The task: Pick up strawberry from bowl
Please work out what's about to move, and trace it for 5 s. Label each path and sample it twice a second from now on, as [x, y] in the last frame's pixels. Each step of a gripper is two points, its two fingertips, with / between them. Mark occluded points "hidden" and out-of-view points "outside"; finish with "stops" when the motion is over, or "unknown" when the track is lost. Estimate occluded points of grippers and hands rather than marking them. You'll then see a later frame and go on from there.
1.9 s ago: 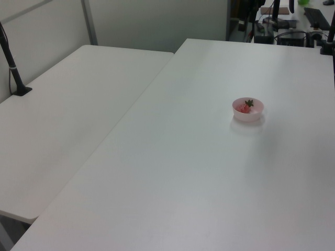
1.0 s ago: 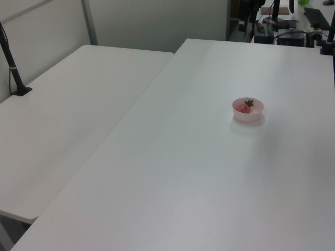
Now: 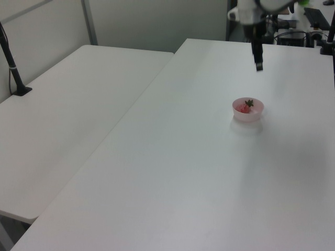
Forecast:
gripper: [259, 57]/[260, 69] [247, 81]/[251, 93] [242, 89]/[251, 101] [242, 93]/[251, 105] [248, 93]/[246, 107] [257, 102]/[245, 111] [255, 109]/[241, 115] [253, 113]/[245, 116] [250, 111]/[245, 113] [255, 106]/[241, 112] [256, 104]/[242, 110]

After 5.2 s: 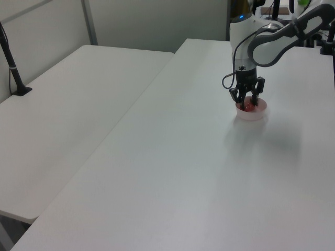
red strawberry: [249, 106] [248, 105] [250, 104] [248, 102] [247, 100] [246, 99] [245, 99] [245, 99] [245, 99] [244, 99] [243, 98]
pink bowl: [251, 108] [250, 107] [250, 107] [249, 104] [248, 101] stops
gripper: [255, 104]/[243, 109] [250, 104]/[246, 106] [257, 105]/[244, 111] [256, 107]/[246, 111] [254, 108]/[249, 110] [255, 101]/[246, 108] [258, 96]/[245, 103] [254, 94]/[238, 99] [254, 97]/[239, 101] [249, 99]/[238, 102] [246, 98]/[239, 100]

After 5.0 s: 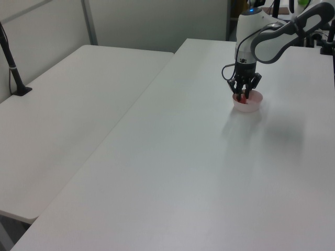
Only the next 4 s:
red strawberry: [243, 98] [243, 97] [245, 89] [251, 81] [256, 83] stops
gripper: [246, 98]/[239, 100] [246, 98]/[239, 99] [249, 89]/[242, 91] [255, 75]/[250, 78] [259, 77]/[257, 80] [258, 79]/[255, 84] [259, 61]/[252, 69] [267, 26]/[258, 30] [259, 24]/[251, 32]

